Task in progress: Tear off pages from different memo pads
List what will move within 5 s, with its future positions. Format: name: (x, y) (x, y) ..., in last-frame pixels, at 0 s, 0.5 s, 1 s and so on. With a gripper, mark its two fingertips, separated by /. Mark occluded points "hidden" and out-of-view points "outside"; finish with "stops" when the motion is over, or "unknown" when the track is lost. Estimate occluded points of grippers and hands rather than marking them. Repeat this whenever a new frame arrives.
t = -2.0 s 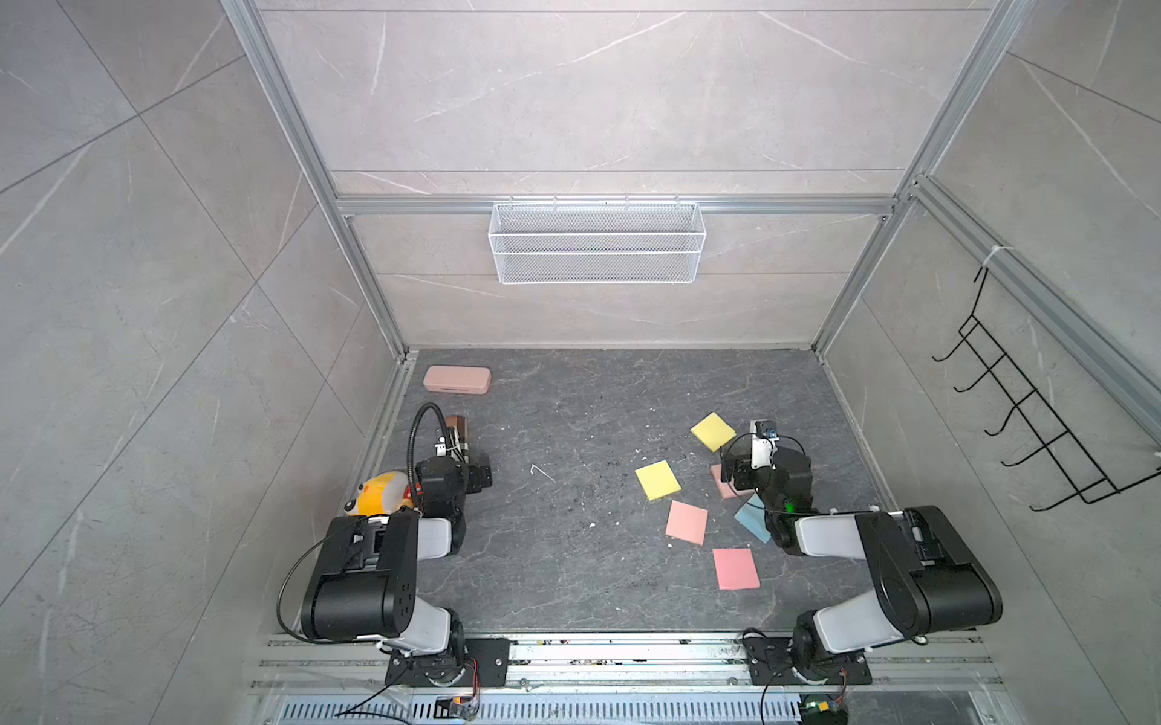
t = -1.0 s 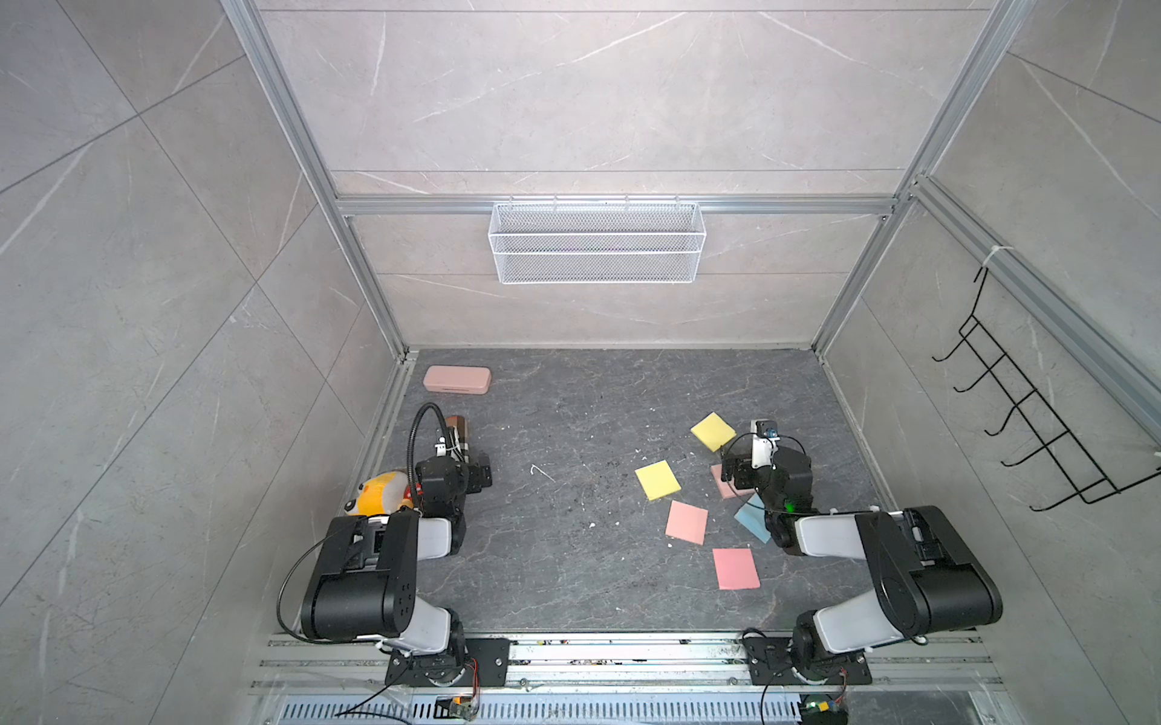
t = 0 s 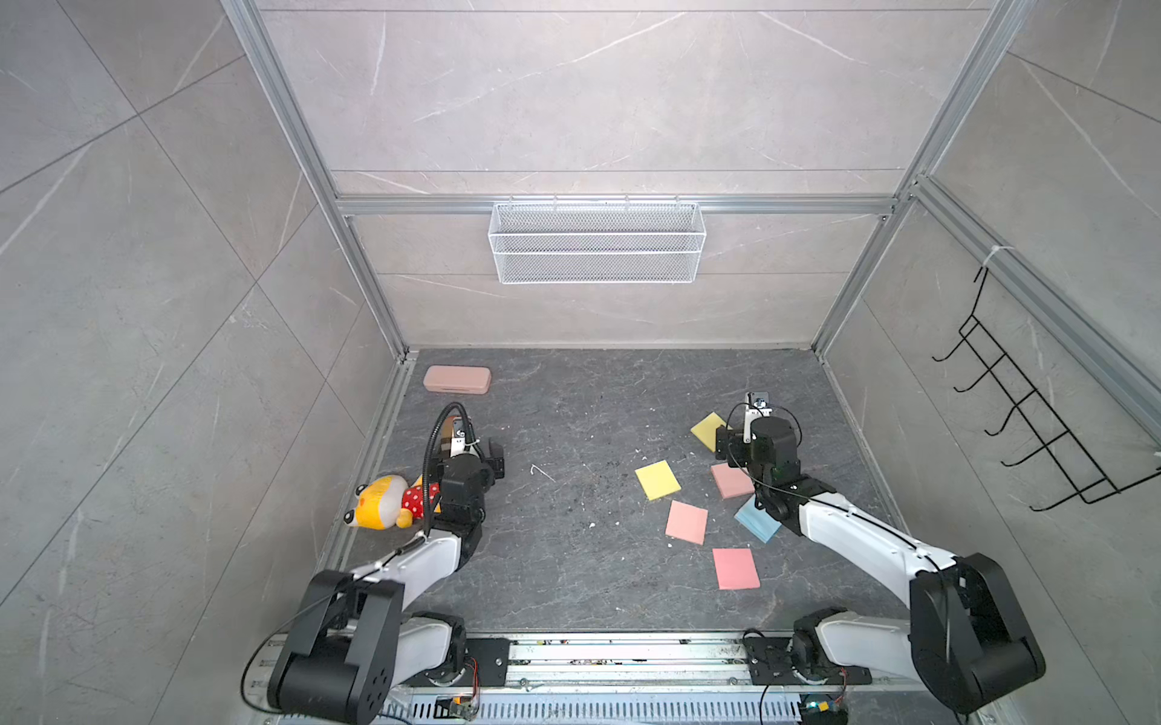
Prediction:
robot's left gripper: (439, 446)/(486, 441) (431, 437)/(468, 420) (558, 457)/(590, 456) (622, 493)/(647, 489) (634, 488)/(654, 482) (633, 487)/(650, 483) (633, 488)/(646, 485) (634, 488)/(643, 486) (634, 488)/(643, 486) (631, 488)/(640, 485) (601, 466)/(618, 451)
robot's right gripper: (722, 427)/(769, 426) (711, 441)/(746, 450) (689, 494)/(709, 500) (676, 476)/(694, 483) (669, 475)/(682, 480) (662, 483)/(673, 487) (658, 490)/(667, 493) (654, 487)/(660, 490) (653, 487)/(663, 491) (657, 483)/(660, 484) (646, 474)/(646, 475)

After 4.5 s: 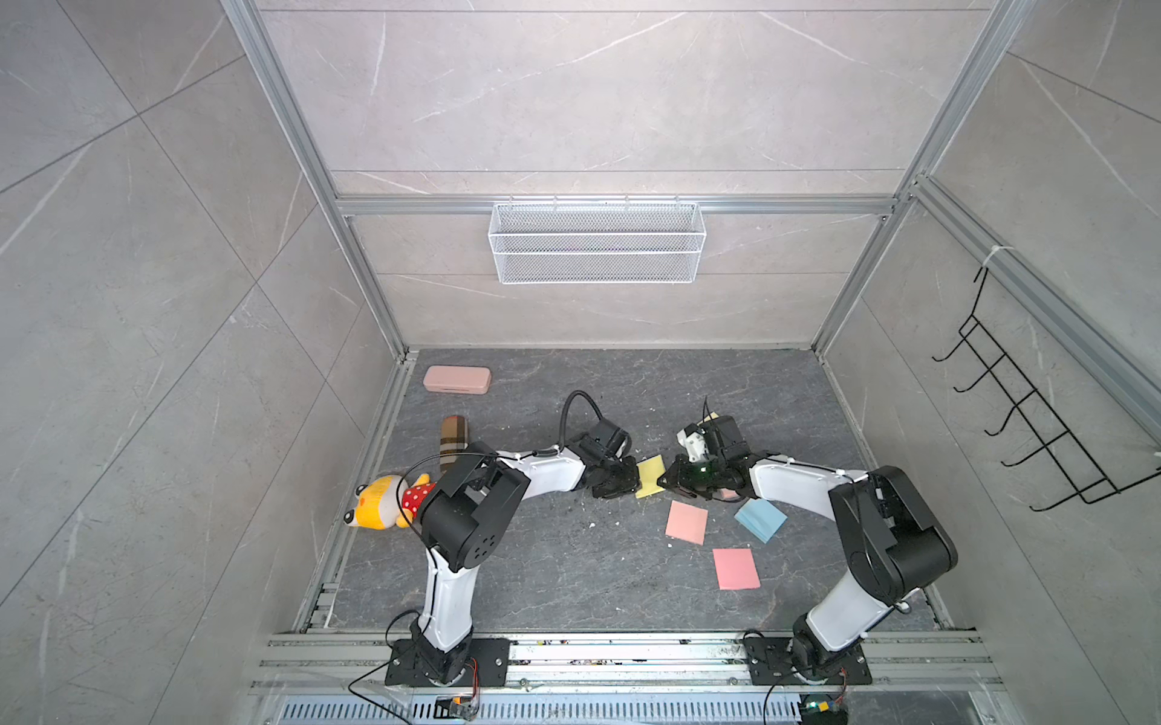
yellow memo pad: (651, 477) (639, 473) (628, 468) (616, 464) (606, 460) (615, 473) (620, 480) stops
robot's left gripper: (631, 488)/(640, 485) (601, 466)/(618, 451) (614, 458)/(622, 448) (613, 454)/(614, 453) (599, 447)/(600, 446) (613, 461)/(614, 460) stops
robot's right gripper: (657, 483)/(660, 484) (646, 474)/(647, 475) (634, 475)/(635, 475) (632, 472)/(635, 477) (620, 489)/(640, 480) (617, 504)/(635, 484) (619, 497)/(633, 482) (615, 496)/(627, 485) stops

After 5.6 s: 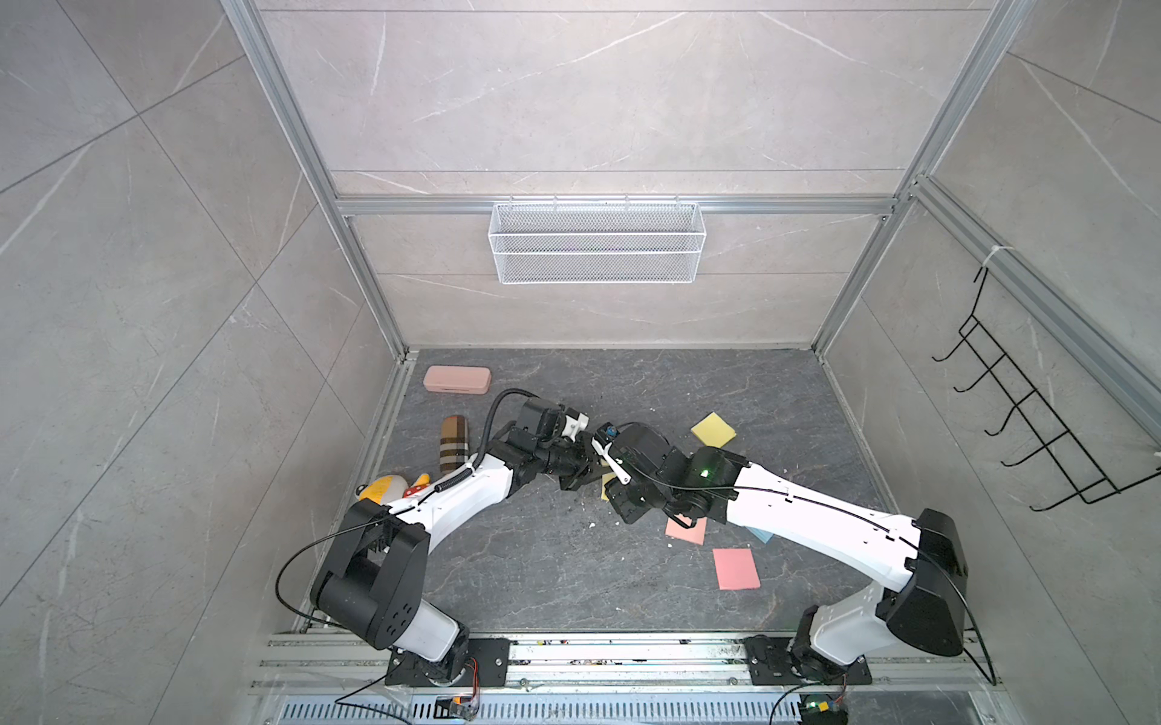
yellow memo pad: (617, 486) hidden hidden hidden (626, 495) (626, 500) stops
robot's left gripper: (618, 468)/(619, 467) (618, 468)/(619, 467) (619, 468)/(620, 467) (619, 468)/(620, 467) (625, 474)/(626, 473) (628, 479)/(628, 478) (628, 481)/(629, 480) stops
robot's right gripper: (608, 494)/(623, 482) (609, 489)/(619, 480) (611, 485)/(615, 481) (608, 483)/(613, 479) (626, 479)/(643, 465) (631, 501)/(647, 482) (627, 518)/(642, 494) (629, 511)/(641, 495) (626, 505)/(635, 493) (623, 499)/(634, 487) (626, 493)/(630, 489)

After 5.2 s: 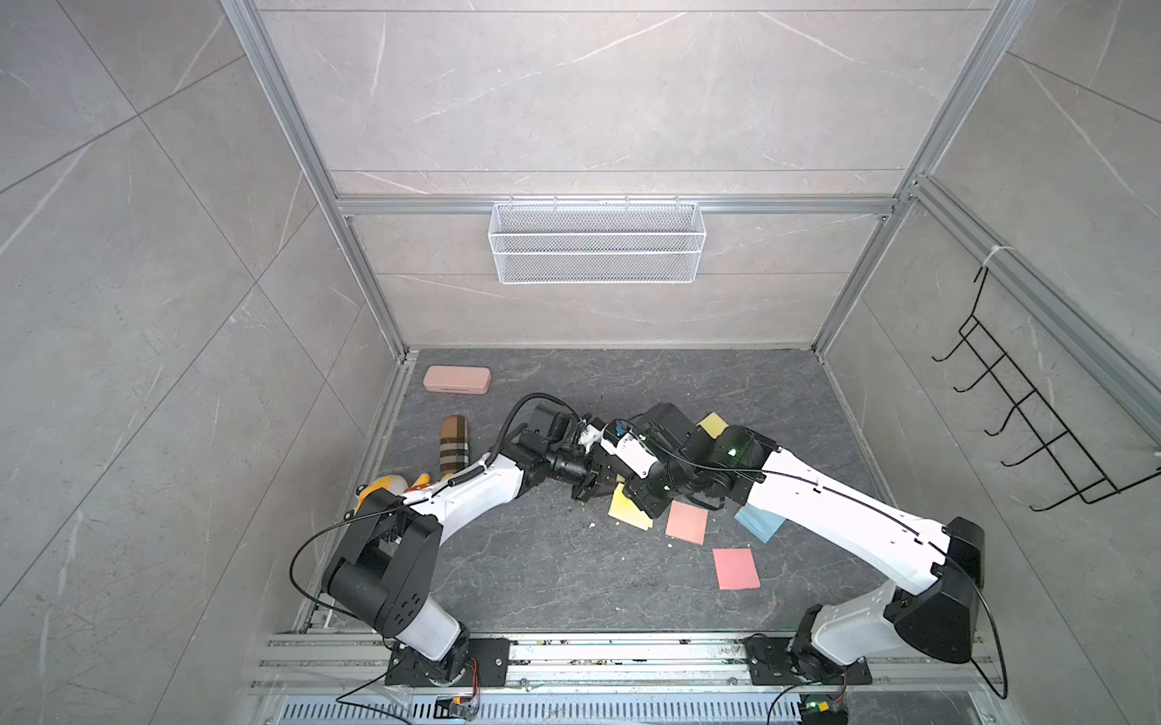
robot's right gripper: (625, 495)/(631, 487) (627, 487)/(638, 476) (636, 501)/(651, 483) (635, 528)/(646, 509) (635, 511)/(636, 508) (629, 512)/(634, 503) (625, 512)/(629, 507) (617, 513)/(618, 512) (625, 521)/(634, 510) stops

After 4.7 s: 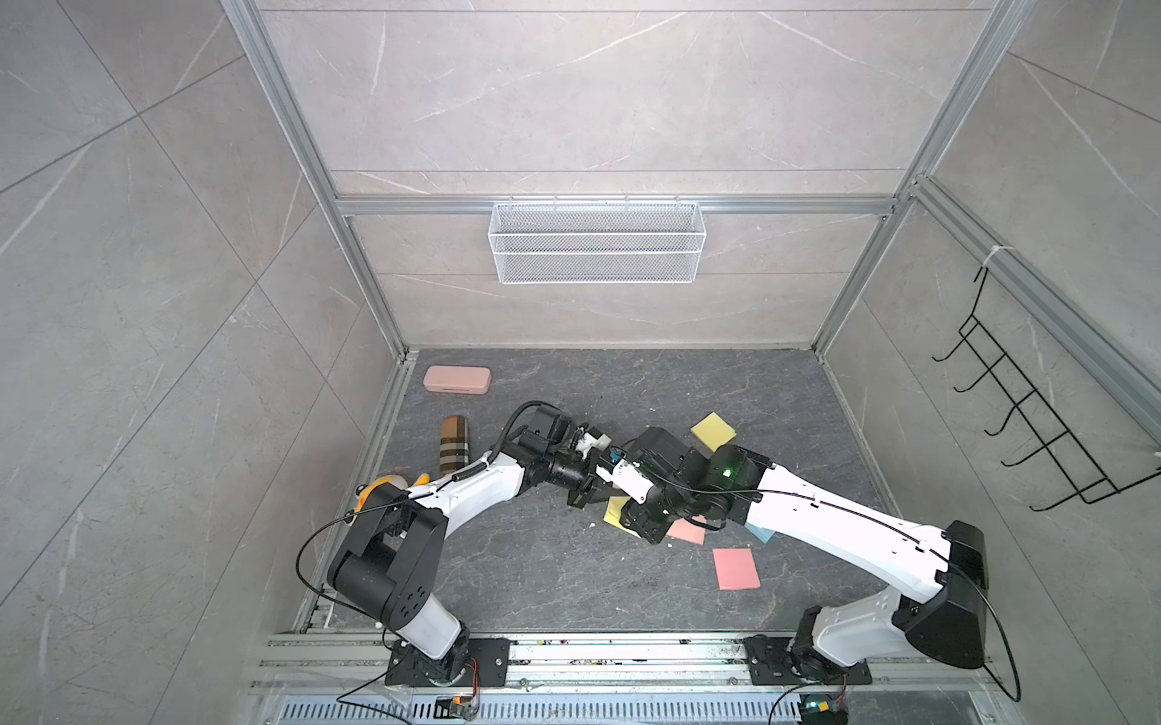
robot's right gripper: (623, 524)/(632, 511) (623, 522)/(634, 508) (623, 520)/(633, 507) (624, 515)/(632, 505) (626, 506)/(627, 504) (623, 502)/(624, 502) (626, 488)/(632, 487) (624, 523)/(636, 509) (620, 523)/(632, 507) (623, 513)/(635, 497) (625, 503)/(627, 501)

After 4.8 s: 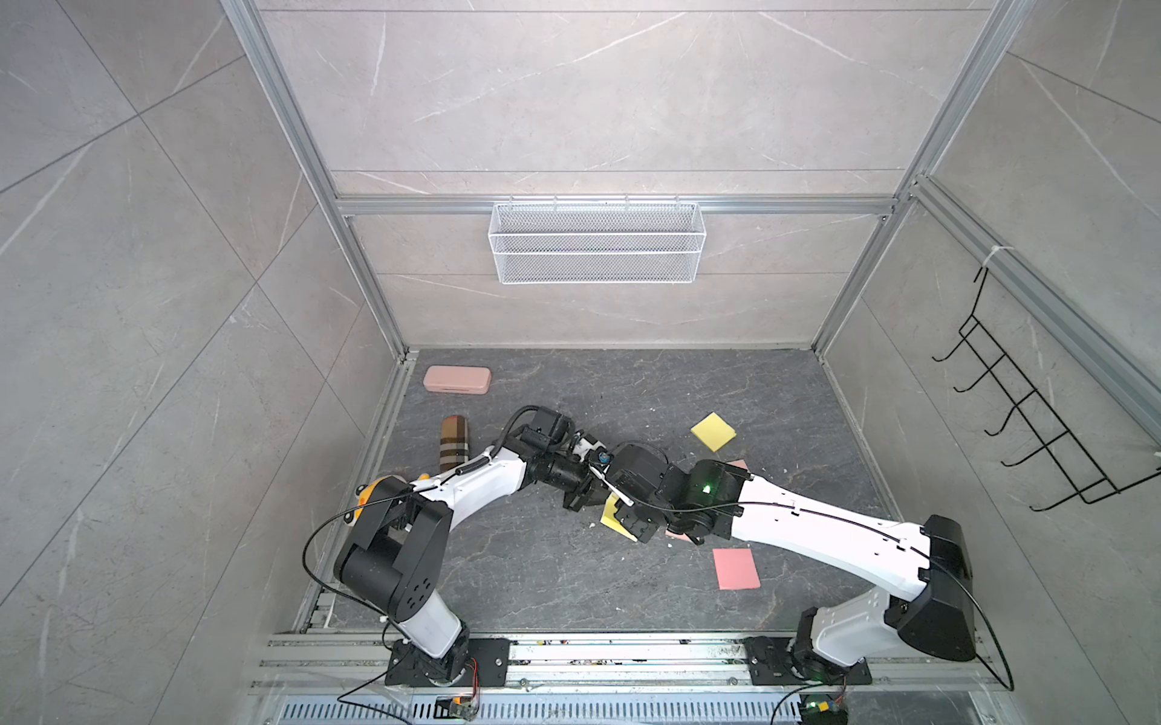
robot's left gripper: (625, 500)/(626, 498) (625, 500)/(626, 499) (624, 502)/(625, 500) (614, 495)/(614, 493) (613, 495)/(614, 494) (616, 497)/(617, 496) (619, 498)/(619, 497) (623, 497)/(624, 496) (627, 497)/(628, 496) (615, 487)/(627, 469) (599, 486)/(615, 473)
robot's right gripper: (624, 506)/(632, 495) (622, 507)/(623, 506) (608, 519)/(609, 519) (599, 516)/(606, 518) (616, 514)/(624, 509) (615, 525)/(620, 520) (618, 519)/(622, 515) (618, 518)/(620, 515) (619, 513)/(620, 512) (625, 498)/(626, 497) (622, 481)/(623, 480)

